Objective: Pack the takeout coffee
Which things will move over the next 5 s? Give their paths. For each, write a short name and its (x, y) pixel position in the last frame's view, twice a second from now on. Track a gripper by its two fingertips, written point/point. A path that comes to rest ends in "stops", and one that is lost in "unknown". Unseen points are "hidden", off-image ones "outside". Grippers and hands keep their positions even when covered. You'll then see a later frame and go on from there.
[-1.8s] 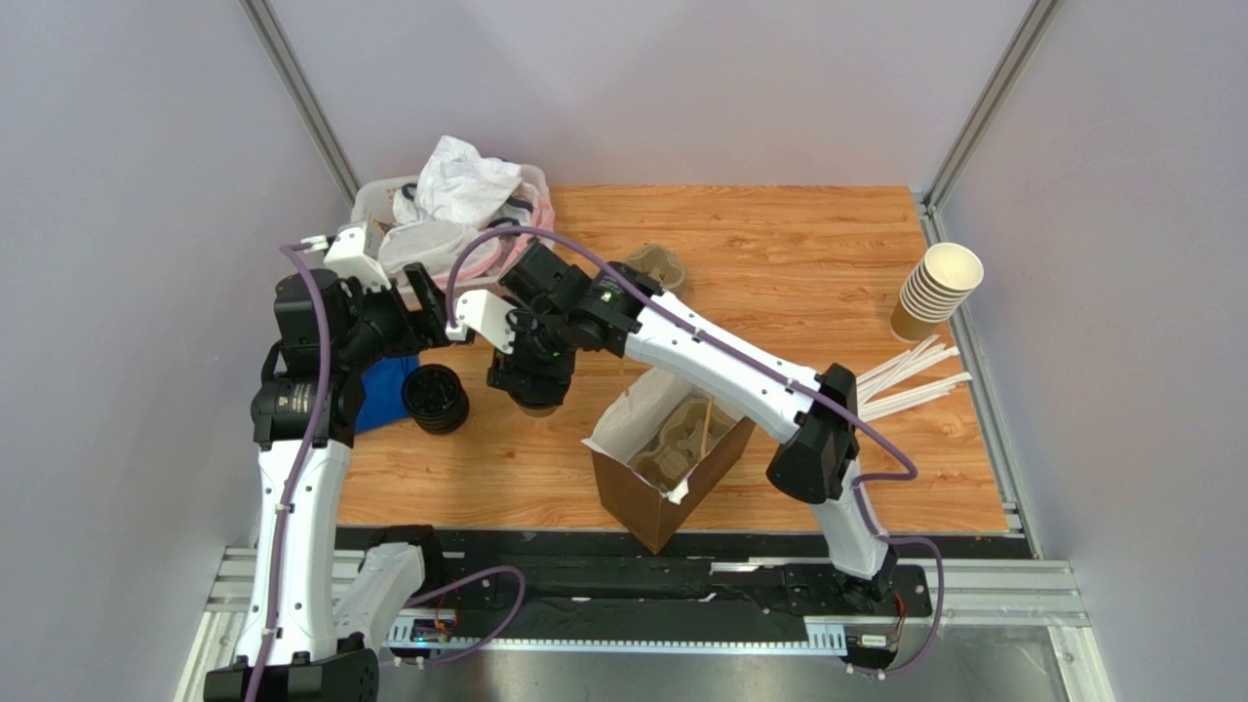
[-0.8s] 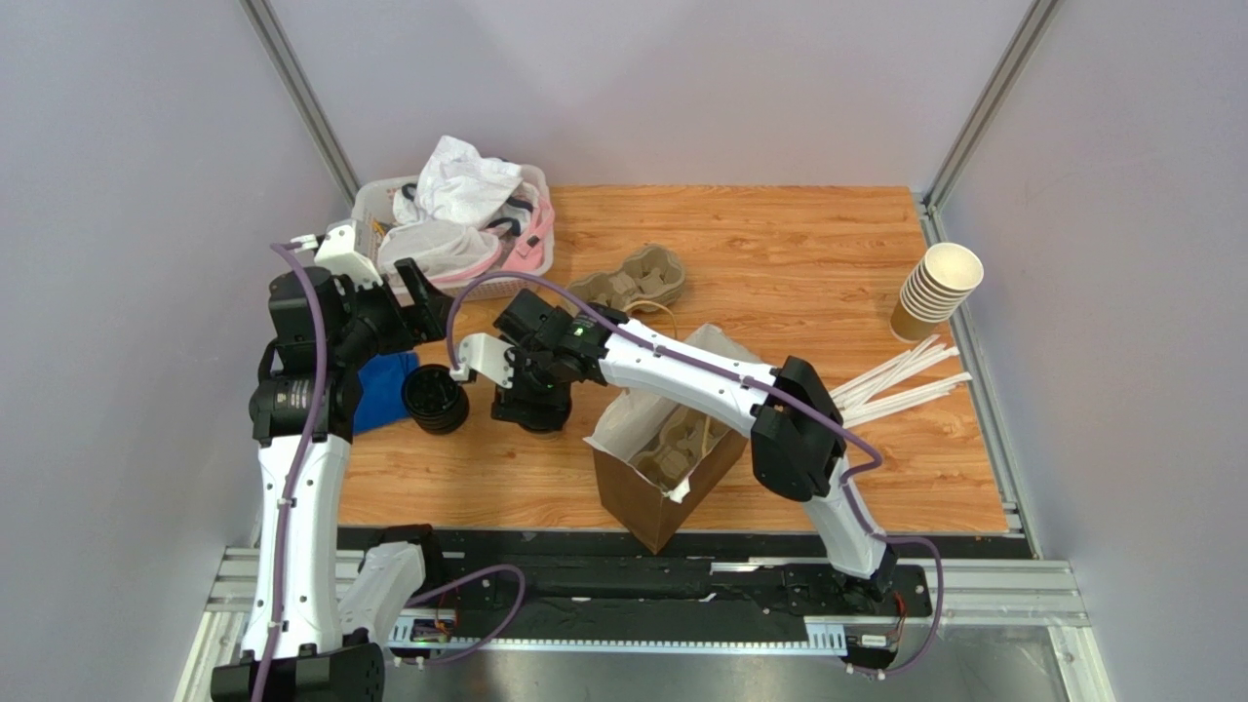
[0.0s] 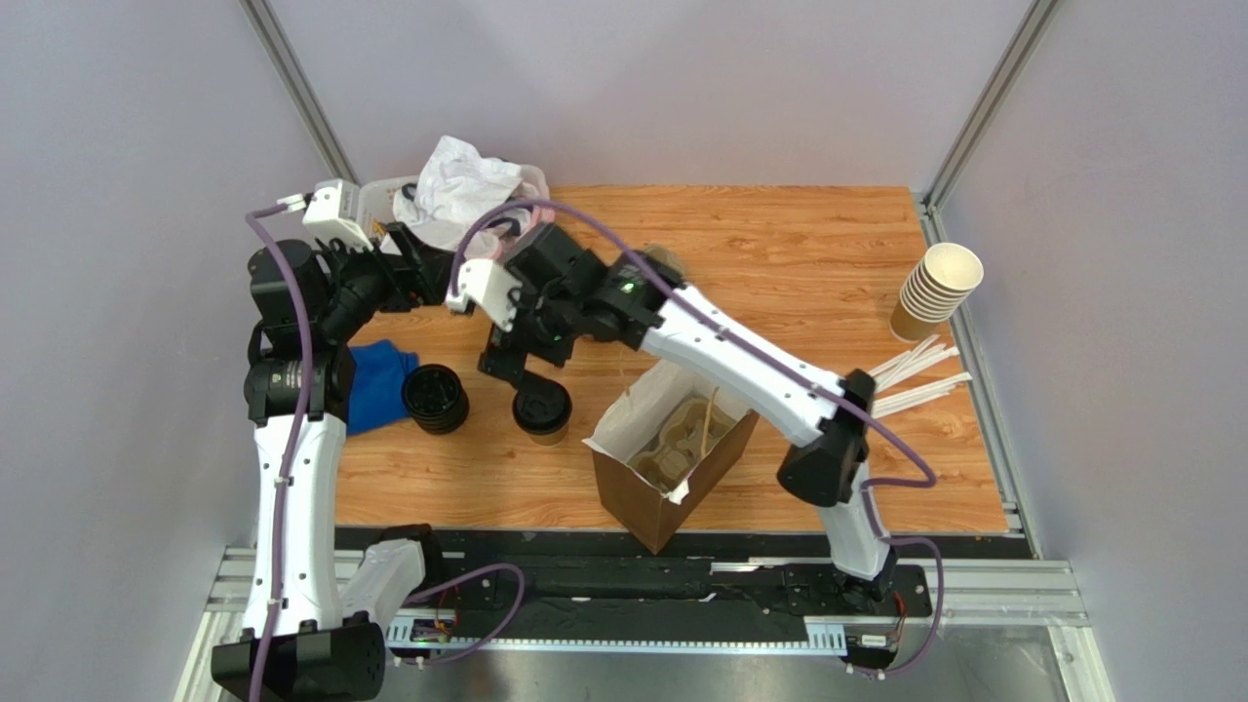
brown paper bag: (677, 443) (677, 443) (677, 443) (668, 432) (674, 405) (680, 403) (682, 402) (683, 398) (676, 363) (671, 388) (678, 401)
brown pulp cup carrier: (681, 445) (681, 445) (681, 445) (677, 441) (668, 416) (676, 417) (682, 417) (683, 416) (686, 371) (681, 400) (687, 403)
robot's left gripper: (417, 260)/(462, 255) (520, 291)/(547, 307) (592, 359)/(605, 397) (612, 383)/(618, 395) (628, 356)/(628, 356) (644, 346)/(644, 346) (647, 347)/(647, 347) (647, 346)/(647, 346) (551, 289)/(571, 327) (525, 363)/(550, 399) (527, 364)/(553, 405)
robot's right gripper: (521, 379)/(538, 318) (717, 237)/(770, 193) (731, 340)/(755, 313) (729, 365)/(739, 350) (715, 343)/(743, 301) (701, 369)/(719, 321) (702, 351)/(718, 306) (696, 340)/(698, 335) (707, 315)/(707, 315) (708, 354)/(708, 354) (715, 356)/(715, 356)

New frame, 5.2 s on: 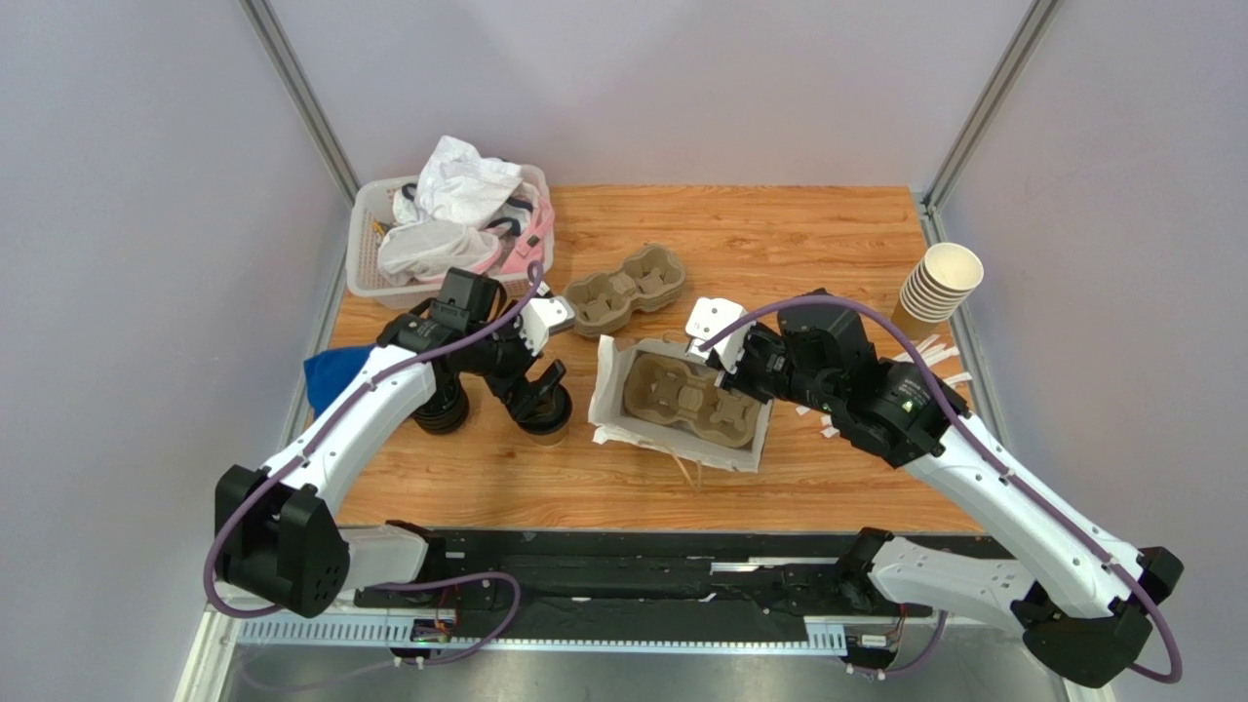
brown paper bag: (681, 404) (683, 392) (683, 390) (684, 388) (685, 385) (687, 381) (688, 377) (677, 379) (668, 382) (649, 400) (630, 414)
coffee cup with black lid: (542, 409) (542, 409) (548, 409) (544, 412) (542, 413) (541, 409) (538, 365) (575, 315) (624, 355) (642, 378) (619, 396)
brown pulp cup carrier: (690, 402) (694, 400) (696, 400) (696, 400) (696, 400) (697, 400) (697, 399) (690, 392) (687, 397) (667, 412) (658, 412)
robot's left gripper: (527, 368)/(553, 409) (529, 371)/(554, 412) (538, 376)/(563, 418) (536, 371)/(561, 414) (532, 374)/(557, 417) (532, 383)/(553, 421) (516, 358)/(543, 396) (525, 250)/(559, 301) (595, 324)/(611, 384) (627, 346)/(634, 406) (619, 377)/(617, 434)
robot's right gripper: (716, 355)/(716, 355) (719, 352)/(719, 352) (721, 351)/(721, 351) (720, 351)/(720, 351) (720, 351)/(720, 351) (719, 351)/(719, 351) (716, 348)/(716, 347) (712, 334)/(712, 334) (705, 332)/(705, 332) (677, 348)/(677, 348) (666, 360)/(666, 360)

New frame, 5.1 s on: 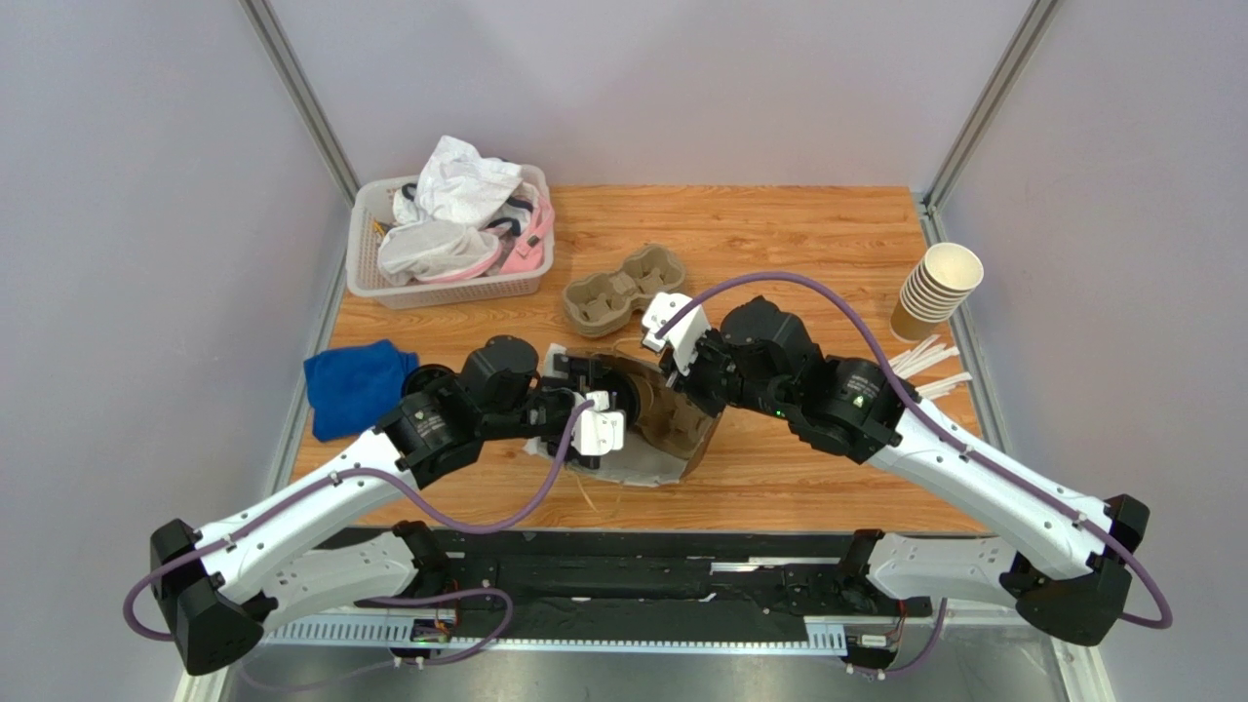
robot's left gripper: (609, 375)/(608, 431) (597, 373)/(596, 426) (619, 386)/(610, 438) (627, 388)/(617, 419) (618, 402)/(618, 403) (623, 405)/(621, 412) (622, 390)/(615, 424) (614, 385)/(598, 438) (620, 380)/(601, 434) (616, 381)/(602, 418) (618, 369)/(605, 406)

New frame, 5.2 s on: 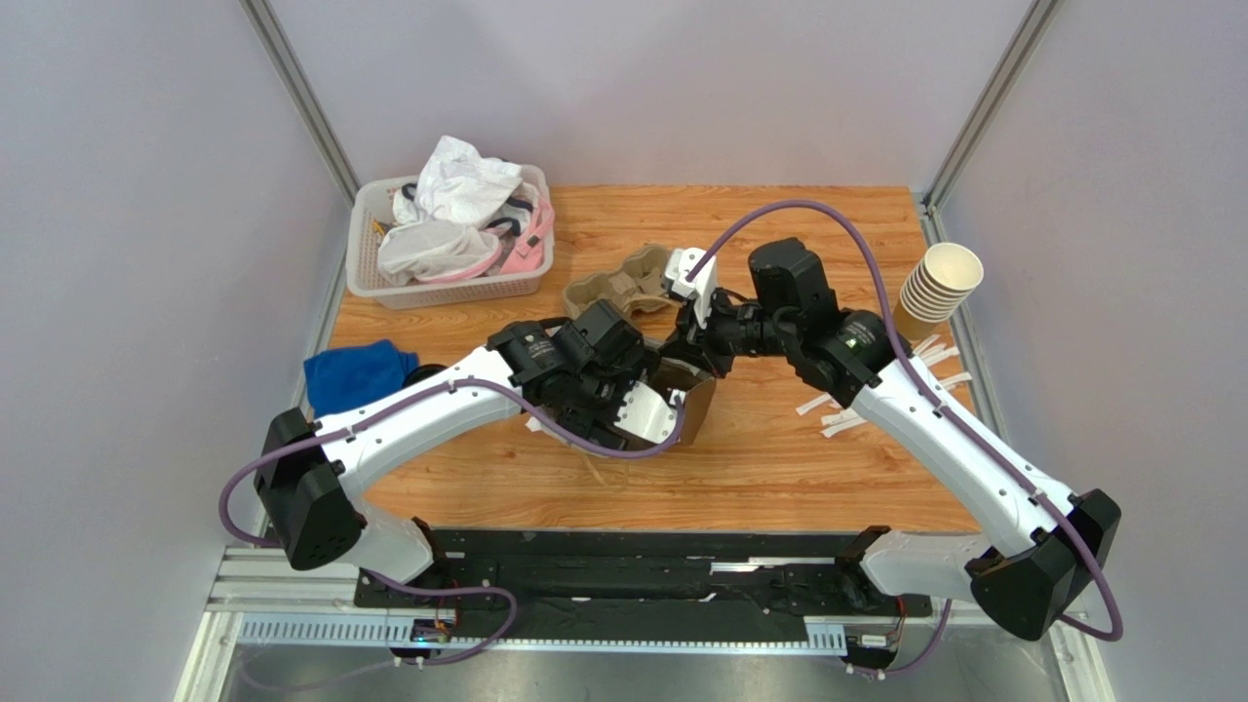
brown paper bag: (626, 400) (627, 397) (633, 389) (643, 374) (662, 359) (670, 349) (675, 341) (690, 341) (700, 338) stops
coffee cup with black lid: hidden hidden hidden hidden (610, 298) (573, 277) (519, 320) (506, 380) (497, 394) (498, 396) (507, 393)
robot's left gripper: (616, 365)/(595, 418) (609, 363)/(587, 414) (606, 364)/(591, 398) (615, 335)/(601, 378) (602, 301)/(589, 347) (563, 240)/(559, 291) (501, 315)/(492, 364) (522, 370)/(519, 407) (503, 385)/(502, 422) (505, 384)/(505, 420) (525, 362)/(526, 410)
robot's right gripper: (661, 352)/(661, 352) (659, 353)/(659, 353) (658, 350)/(658, 350) (661, 341)/(661, 341) (675, 328)/(675, 328) (690, 322)/(690, 322) (713, 309)/(713, 309) (726, 305)/(726, 305) (743, 297)/(743, 297) stops

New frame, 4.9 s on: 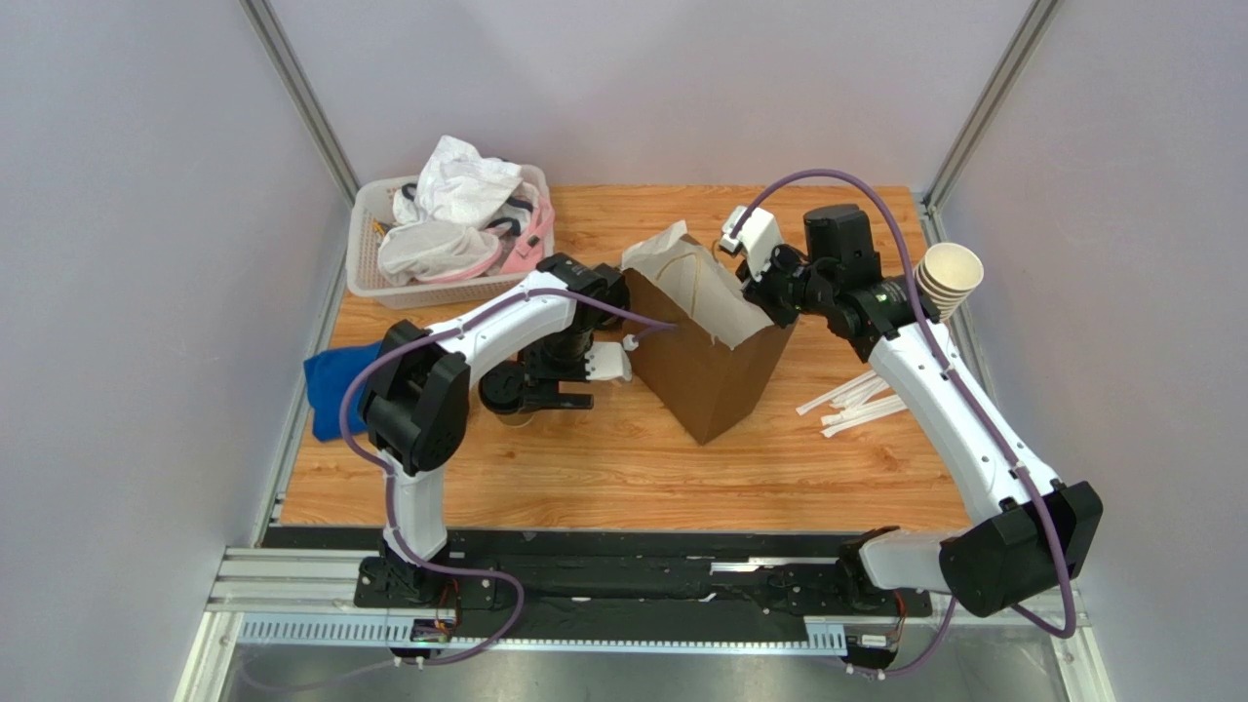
brown paper bag: (706, 333) (706, 333) (693, 341) stops
robot's left gripper: (522, 364)/(523, 412) (530, 342)/(533, 394) (443, 316)/(486, 362) (470, 348)/(520, 363) (481, 369)/(527, 375) (484, 375)/(529, 379) (483, 382)/(530, 386) (485, 379)/(530, 383) (488, 379)/(533, 384) (485, 387)/(535, 394) (481, 390)/(533, 397)
robot's right gripper: (748, 295)/(748, 295) (749, 295)/(749, 295) (735, 302)/(735, 302) (722, 308)/(722, 308) stops

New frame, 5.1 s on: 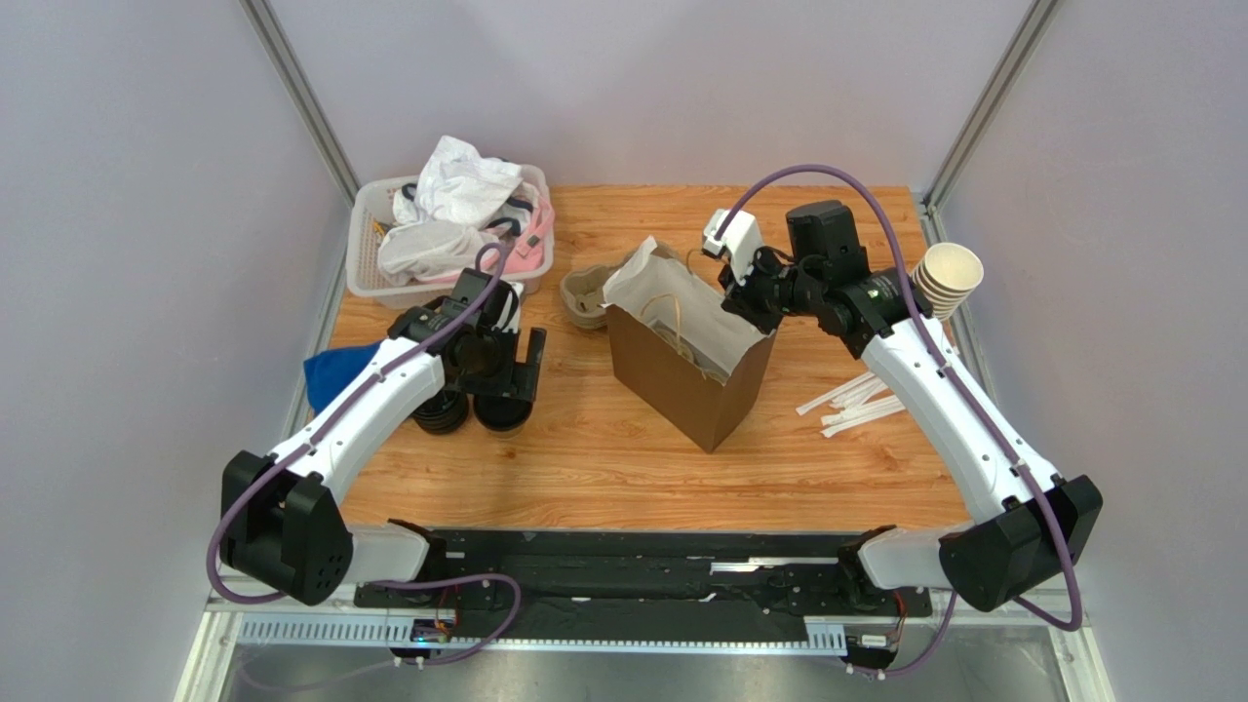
brown paper bag: (688, 345) (688, 345) (688, 345) (688, 345) (686, 346) (672, 351) (659, 363) (658, 378) (648, 387) (644, 386) (635, 395)
coffee cup with black lid: (503, 402) (505, 408) (505, 407) (505, 403) (520, 363) (569, 243) (630, 333) (619, 359) (606, 374) (613, 373) (606, 381)
brown pulp cup carrier: (686, 376) (686, 376) (686, 376) (686, 376) (685, 376) (677, 374) (668, 385) (666, 392) (660, 399) stops
robot's left gripper: (481, 390)/(533, 396) (482, 399)/(527, 404) (481, 399)/(526, 404) (481, 396)/(526, 402) (493, 344)/(533, 352) (548, 230)/(585, 263) (608, 314)/(627, 357) (609, 334)/(624, 377) (602, 347)/(609, 391) (614, 348)/(612, 392) (609, 356)/(600, 398)
robot's right gripper: (725, 306)/(725, 306) (725, 306)/(725, 306) (725, 306)/(725, 306) (725, 306)/(725, 306) (724, 304)/(724, 304) (708, 309)/(708, 309) (691, 312)/(691, 312) (684, 332)/(684, 332) (676, 352)/(676, 352) (672, 350)/(673, 350) (665, 357)/(665, 357)

